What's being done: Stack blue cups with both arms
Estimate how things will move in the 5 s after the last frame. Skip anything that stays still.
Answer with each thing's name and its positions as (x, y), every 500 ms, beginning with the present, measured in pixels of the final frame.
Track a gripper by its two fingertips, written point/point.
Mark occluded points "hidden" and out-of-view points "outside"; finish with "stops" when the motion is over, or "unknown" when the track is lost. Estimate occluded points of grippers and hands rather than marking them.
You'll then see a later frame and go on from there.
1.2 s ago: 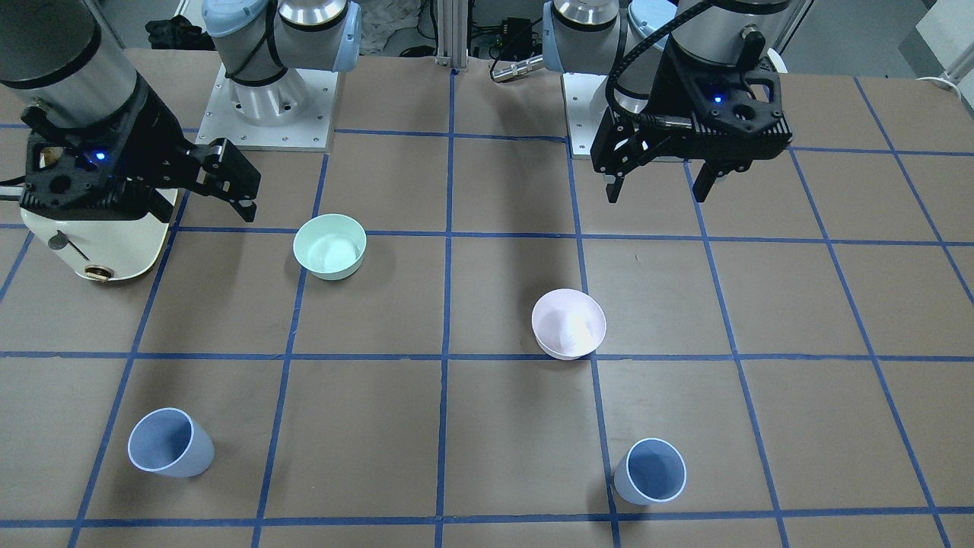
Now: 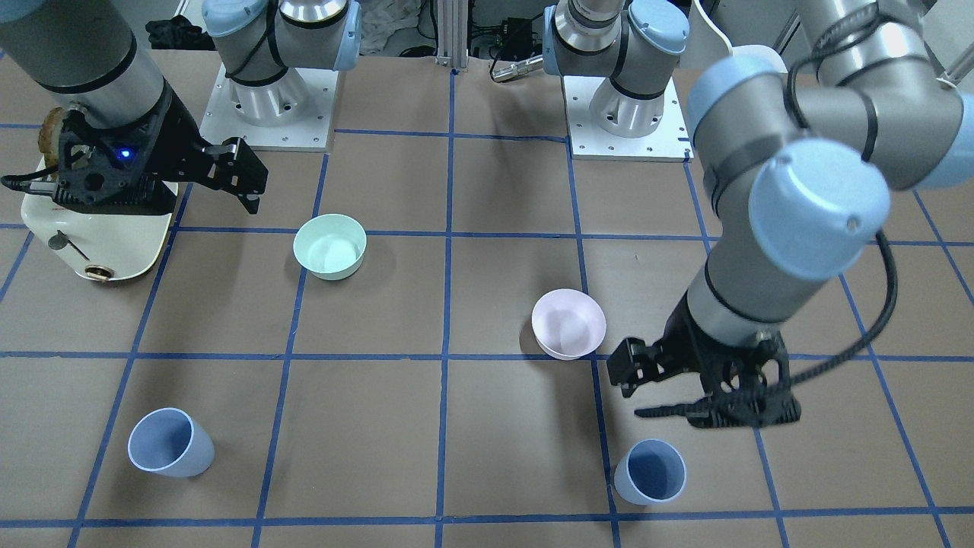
blue cup: (650, 472) (650, 472) (650, 472) (581, 446) (510, 420) (444, 396) stops
blue cup: (170, 443) (170, 443) (170, 443) (170, 443) (170, 443) (170, 443) (169, 442) (160, 438) (171, 429) (277, 396) (340, 379)
robot's left gripper: (700, 384)/(627, 388) (679, 469)/(613, 471) (641, 466)/(617, 466) (555, 436)/(552, 436) (435, 389)/(433, 389) (440, 387)/(414, 386) (492, 308)/(422, 306) (569, 166)/(497, 171) (596, 200)/(527, 202) (650, 204)/(577, 199) (668, 205)/(593, 200)
robot's right gripper: (253, 209)/(177, 207) (250, 214)/(175, 212) (211, 246)/(137, 240) (159, 322)/(83, 317) (140, 399)/(65, 393) (148, 436)/(80, 431) (158, 440)/(94, 434) (144, 439)/(119, 436) (131, 431)/(127, 430) (233, 398)/(229, 397) (374, 350)/(370, 349)

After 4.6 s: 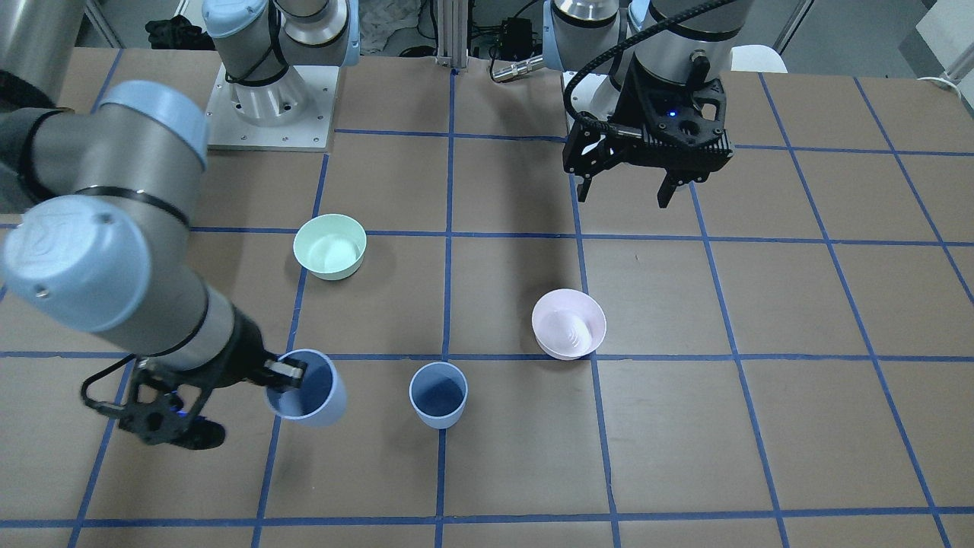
blue cup: (306, 387) (353, 376) (400, 365) (443, 355) (441, 362) (439, 368) (438, 375) (437, 382) stops
robot's right gripper: (280, 383)/(276, 382) (395, 341)/(391, 340) (419, 337)/(415, 336) (419, 344)/(415, 343) (417, 353)/(414, 352) (416, 357)/(411, 355) (427, 368)/(379, 351) (348, 358)/(278, 341) (279, 309)/(203, 299) (249, 246)/(173, 238) (244, 234)/(167, 226)

